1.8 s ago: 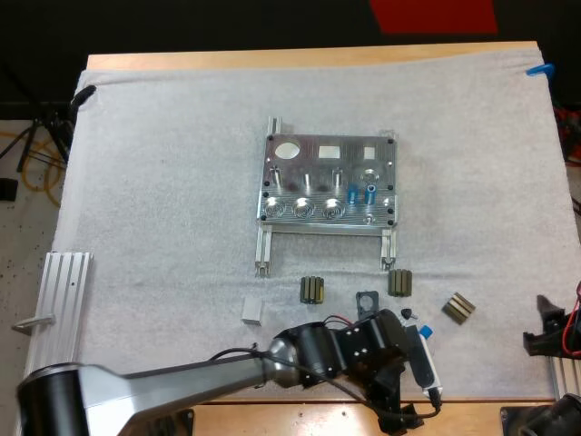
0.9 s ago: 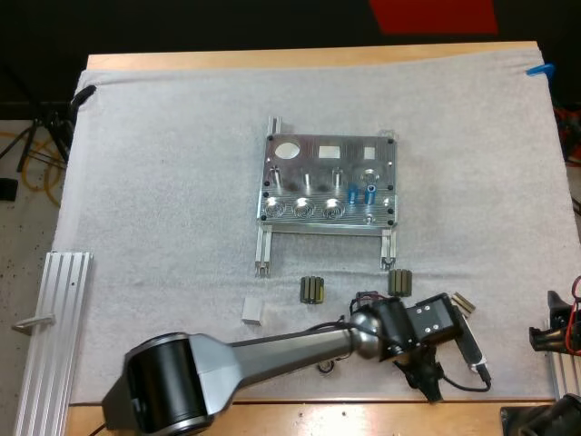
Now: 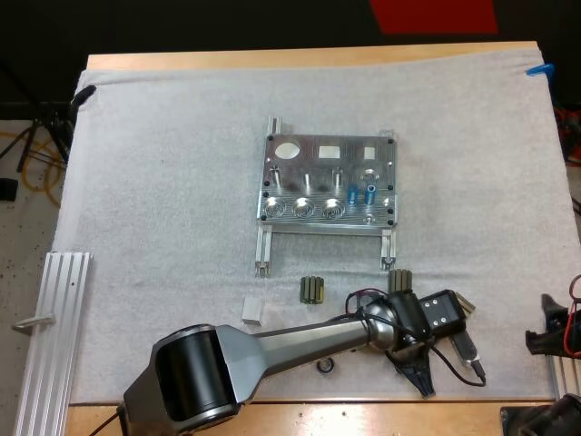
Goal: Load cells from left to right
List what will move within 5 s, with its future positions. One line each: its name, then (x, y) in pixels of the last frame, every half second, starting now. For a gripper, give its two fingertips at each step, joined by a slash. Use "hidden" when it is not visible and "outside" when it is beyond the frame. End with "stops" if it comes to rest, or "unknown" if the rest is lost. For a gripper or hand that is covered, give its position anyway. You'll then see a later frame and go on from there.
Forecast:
blue cylindrical cell: hidden hidden (372, 313) (352, 315) (359, 312) (361, 311) (363, 302) (365, 291) hidden hidden hidden
robot's left gripper: (423, 359)/(431, 370) (417, 327)/(423, 340) (358, 321)/(364, 336) (333, 320)/(339, 337) (343, 315)/(350, 332) (346, 314)/(352, 331) (345, 314)/(351, 330) (281, 281)/(322, 350) (234, 286)/(289, 346) (242, 282)/(298, 341) (243, 281)/(298, 341)
robot's right gripper: (546, 304)/outside (530, 306)/outside (485, 291)/(530, 268) (395, 296)/(414, 267) (365, 315)/(371, 288) (349, 330)/(354, 302) (351, 314)/(354, 303) (363, 281)/(371, 271) (369, 220)/(379, 209) (394, 195)/(400, 184) (387, 196)/(391, 185)

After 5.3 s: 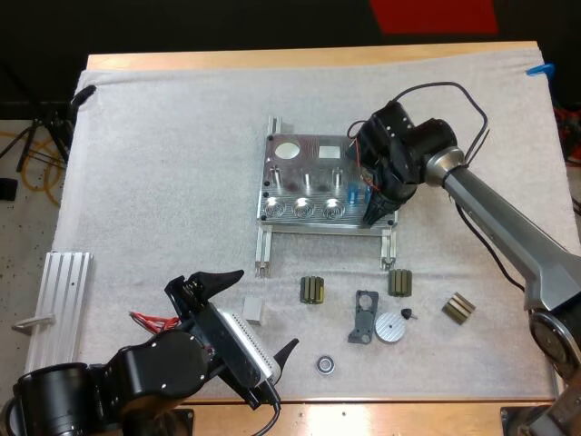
robot's left gripper: (243, 281)/(298, 341) (243, 281)/(298, 341) (243, 281)/(298, 341) (243, 281)/(298, 341) (243, 281)/(298, 341) (224, 249)/(287, 299) (175, 173)/(245, 206) (146, 166)/(218, 191) (109, 168)/(189, 184) (69, 242)/(157, 255) (58, 334)/(146, 354)
robot's right gripper: (385, 197)/(390, 186) (387, 200)/(391, 188) (387, 200)/(391, 188) (382, 207)/(395, 173) (376, 195)/(391, 158) (362, 191)/(384, 156) (411, 147)/(442, 118) (531, 104)/outside outside (573, 229)/outside (576, 294)/outside

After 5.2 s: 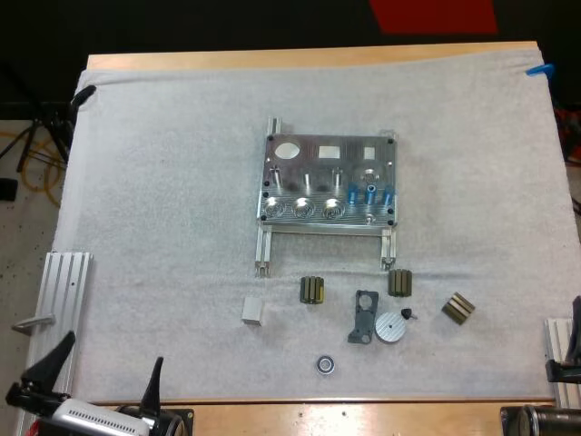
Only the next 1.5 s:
robot's left gripper: (70, 344)/(154, 364) (107, 320)/(181, 341) (134, 302)/(202, 326) (140, 303)/(206, 326)
robot's right gripper: (579, 304)/outside (564, 304)/outside (547, 306)/outside (534, 308)/outside

